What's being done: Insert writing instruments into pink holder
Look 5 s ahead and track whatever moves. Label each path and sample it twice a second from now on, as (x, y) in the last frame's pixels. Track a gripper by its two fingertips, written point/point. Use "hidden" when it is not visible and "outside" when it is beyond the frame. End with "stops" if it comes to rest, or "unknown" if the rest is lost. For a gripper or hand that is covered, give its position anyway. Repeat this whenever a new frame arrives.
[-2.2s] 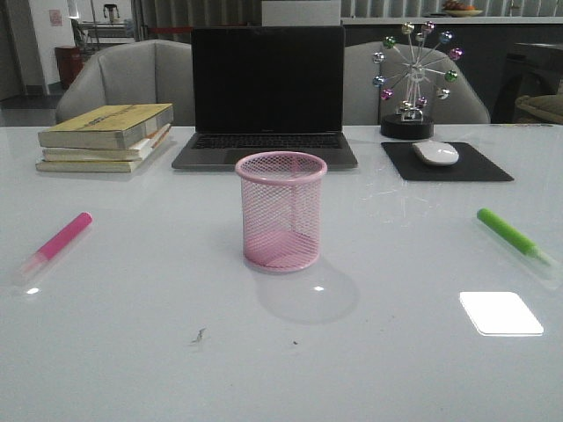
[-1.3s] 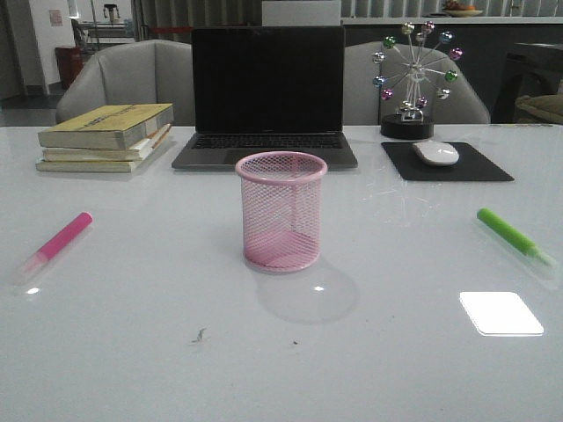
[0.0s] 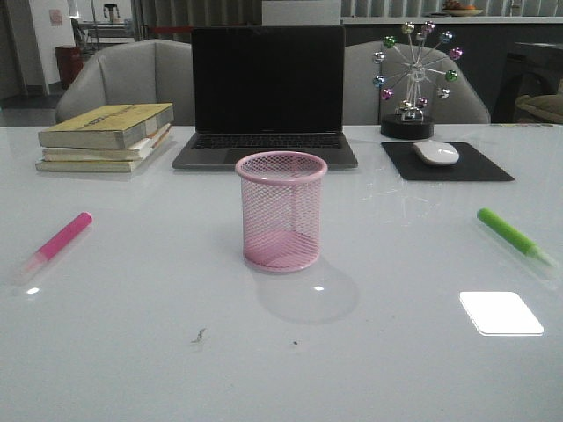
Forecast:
green highlighter pen: (516, 238) (516, 238) (516, 238) (516, 238) (516, 238) (516, 238) (519, 238) (526, 237) (510, 220) (410, 148) (310, 80)
robot's right gripper: outside outside outside outside outside (528, 168)/outside (511, 226)/(561, 228) (509, 251)/(558, 253) (520, 250)/(547, 251) (438, 131)/(461, 134) (300, 71)/(323, 72)

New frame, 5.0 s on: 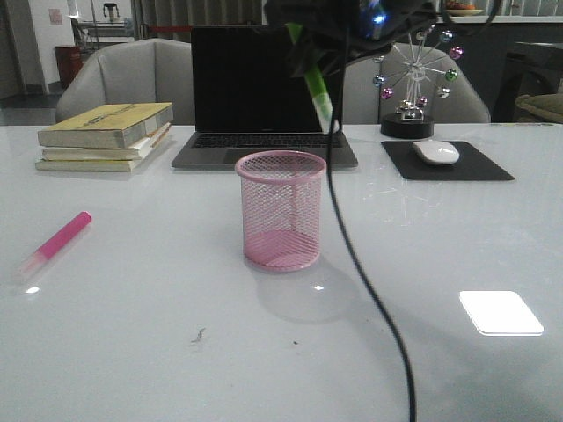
green highlighter pen: (312, 78) (285, 114) (284, 179) (282, 194) stops
pink highlighter pen: (55, 245) (55, 245) (55, 245) (55, 245) (55, 245) (55, 245) (55, 245) (55, 245) (54, 246) (55, 235) (78, 176)
robot's left gripper: outside outside outside outside outside outside outside/(14, 62) (48, 150)/(83, 149) (53, 224)/(87, 222) (55, 242)/(89, 240) (70, 239)/(87, 237)
robot's right gripper: (302, 70)/(326, 71) (273, 110)/(297, 108) (270, 155)/(300, 151) (325, 95)/(366, 94) outside outside outside stops

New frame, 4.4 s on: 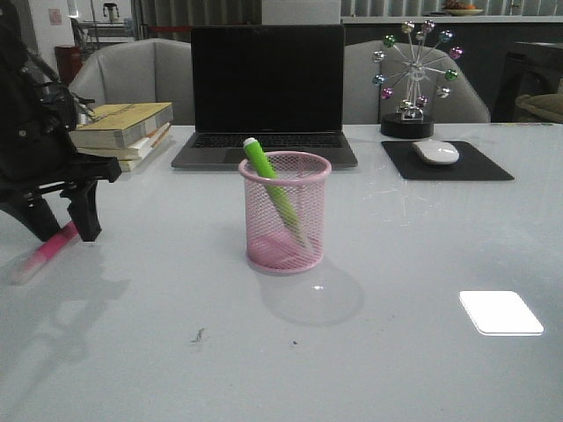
green highlighter pen: (280, 195) (280, 195) (280, 195) (280, 195) (280, 195) (280, 195) (280, 195) (269, 186) stops
pink highlighter pen: (51, 247) (73, 188) (96, 128) (196, 37) (280, 62) (300, 117) (303, 140) (287, 192) stops
robot's left gripper: (54, 242)/(88, 240) (65, 242)/(82, 241) (105, 110)/(120, 108) outside (294, 24)/(314, 18) (302, 89)/(321, 84) (303, 110)/(324, 105) (281, 93)/(321, 93) outside outside outside

